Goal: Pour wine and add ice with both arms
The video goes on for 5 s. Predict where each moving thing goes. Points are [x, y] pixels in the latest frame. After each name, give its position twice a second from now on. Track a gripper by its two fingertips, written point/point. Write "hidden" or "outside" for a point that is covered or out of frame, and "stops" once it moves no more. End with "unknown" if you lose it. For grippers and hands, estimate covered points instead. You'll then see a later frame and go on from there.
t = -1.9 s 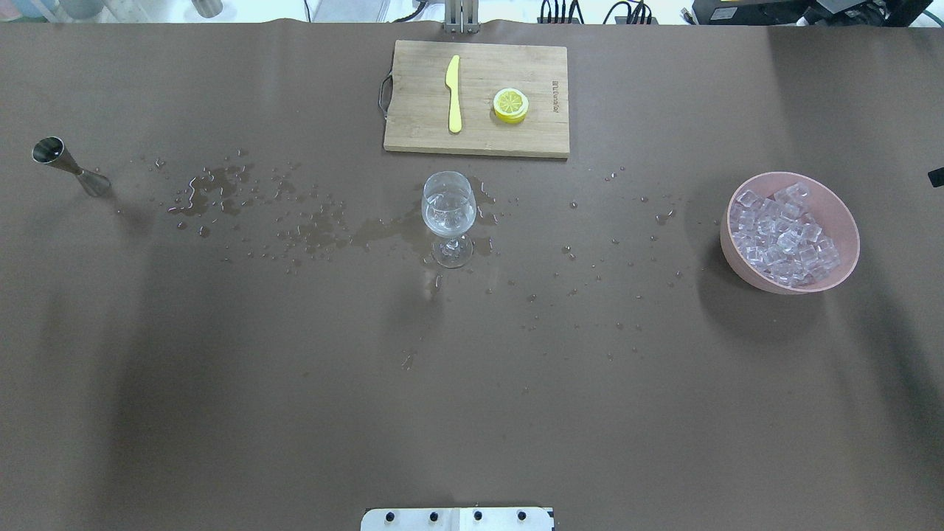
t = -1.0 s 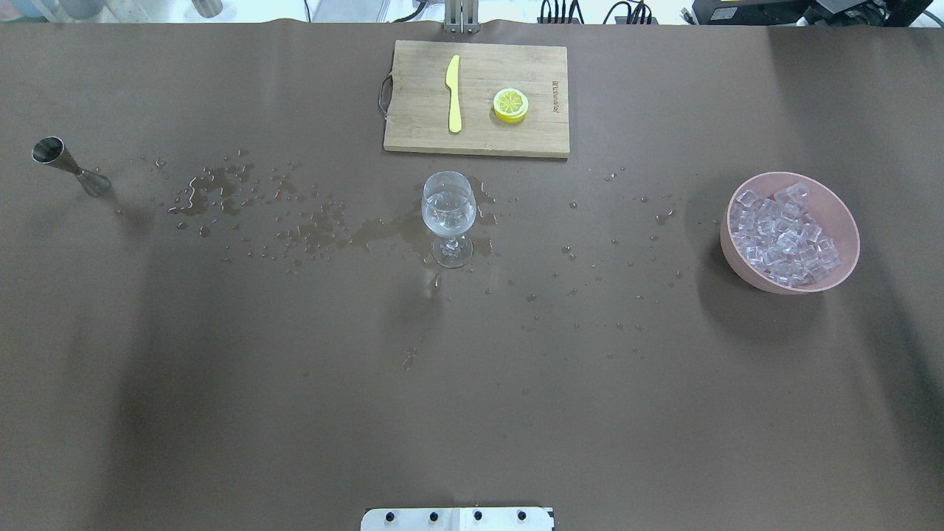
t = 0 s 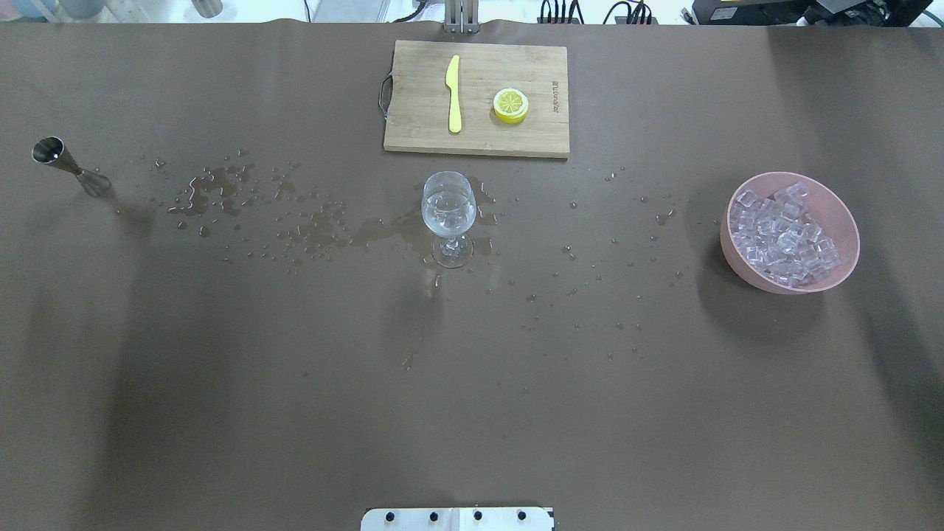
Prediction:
robot's left gripper: outside outside outside outside outside outside/[28, 183] [14, 173]/[64, 187] [51, 169]/[100, 180] [62, 170]/[109, 177] [70, 168]/[114, 172] [56, 156]/[100, 160]

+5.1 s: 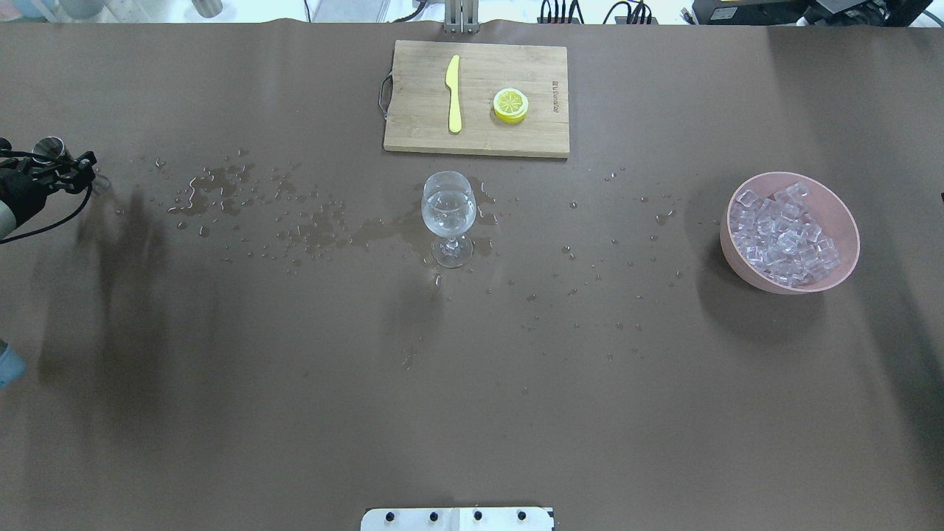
steel jigger: [72, 167] [78, 156] [94, 134] [134, 84] [272, 101] [359, 156] [378, 167] [385, 167] stops
robot's left gripper: [55, 154]/[98, 157] [72, 149]/[89, 151] [101, 121]/[118, 123] [145, 69]/[163, 72] [275, 87]/[295, 94] [347, 138]/[366, 149] [370, 147]/[386, 162] [385, 148]/[399, 164] [397, 146]/[408, 163] stops

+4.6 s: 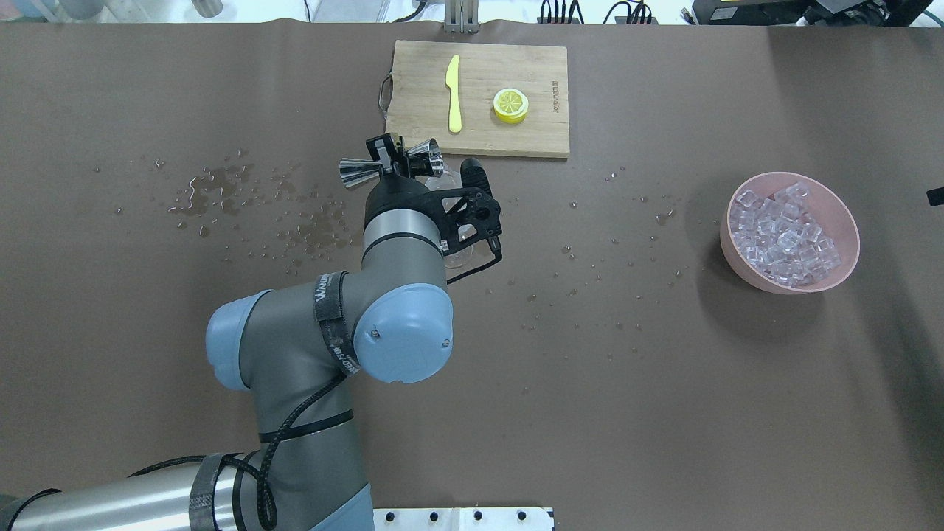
steel jigger: [391, 165] [388, 161] [384, 156] [360, 146] [243, 103] [183, 104] [133, 114] [87, 125] [85, 141] [83, 152] [83, 153]
robot's left gripper: [398, 144]/[405, 163] [398, 141]/[401, 161] [395, 140]/[393, 161] [371, 124]/[377, 145] [246, 82]/[265, 96] [136, 111]/[154, 115] [99, 97]/[117, 98] [90, 114]/[107, 115] [86, 133]/[107, 134] [71, 135]/[123, 138] outside/[36, 123]
robot's right gripper: [931, 199]/outside [929, 199]/outside [925, 202]/outside [923, 203]/outside [920, 200]/outside [920, 195]/outside [920, 192]/outside [920, 193]/outside [919, 191]/outside [916, 186]/outside [915, 184]/outside

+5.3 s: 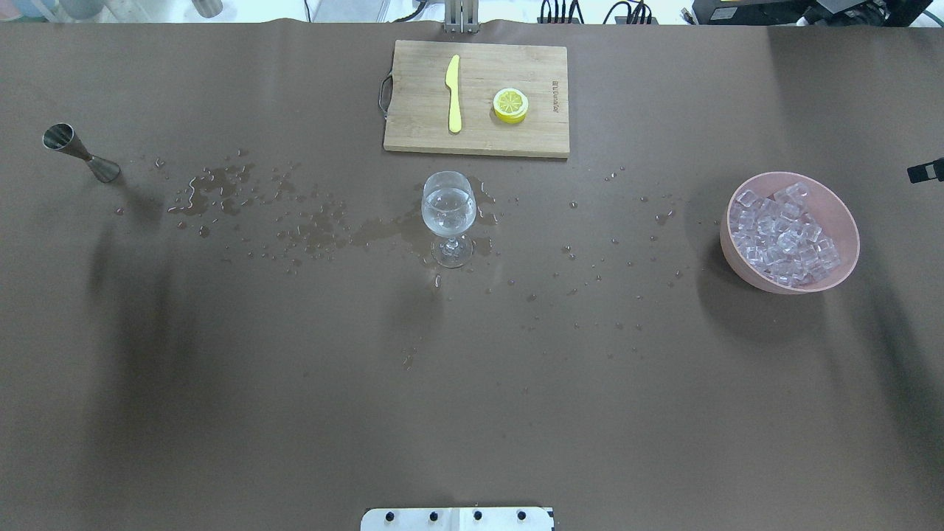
clear ice cube: [786, 243] [786, 243] [786, 243] [786, 243] [786, 243] [786, 243] [785, 245] [785, 245] [785, 245] [764, 214] [659, 188]
robot's right gripper: [911, 176]/outside [885, 166]/[931, 156] [816, 204]/[862, 203] [772, 254]/[810, 246] [771, 263]/[803, 249] [780, 254]/[810, 241] [780, 249]/[808, 236] [781, 249]/[808, 236] [782, 246]/[794, 241] [770, 220]/[781, 215] [659, 185]/[672, 183]

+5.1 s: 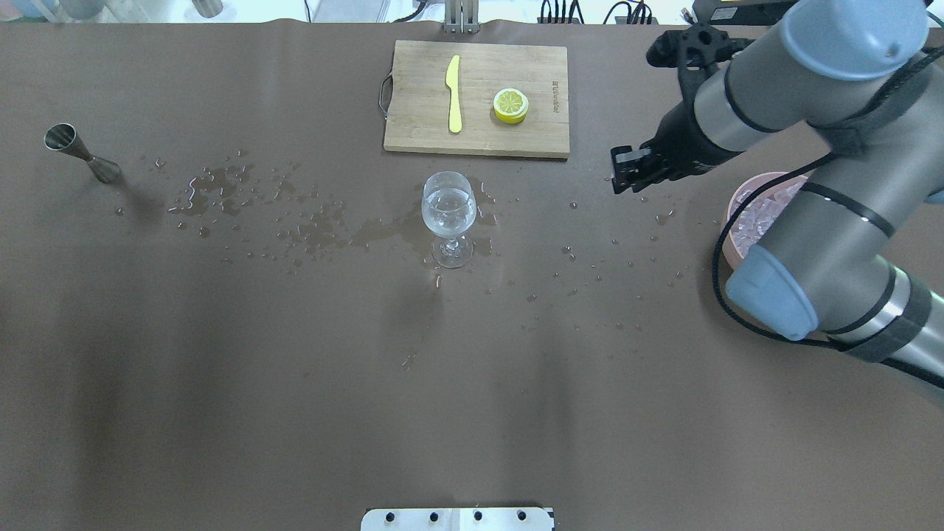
clear ice cube: [618, 184] [535, 188] [477, 192] [458, 192] [446, 188] [448, 202] stops
robot's right gripper: [618, 187]/[632, 186] [534, 191]/[550, 191] [476, 194]/[492, 195] [459, 195]/[476, 195] [436, 185]/[452, 186] [434, 185]/[459, 187] [461, 179]/[527, 182] [623, 173]/[684, 170] [843, 172]/[897, 156] outside outside

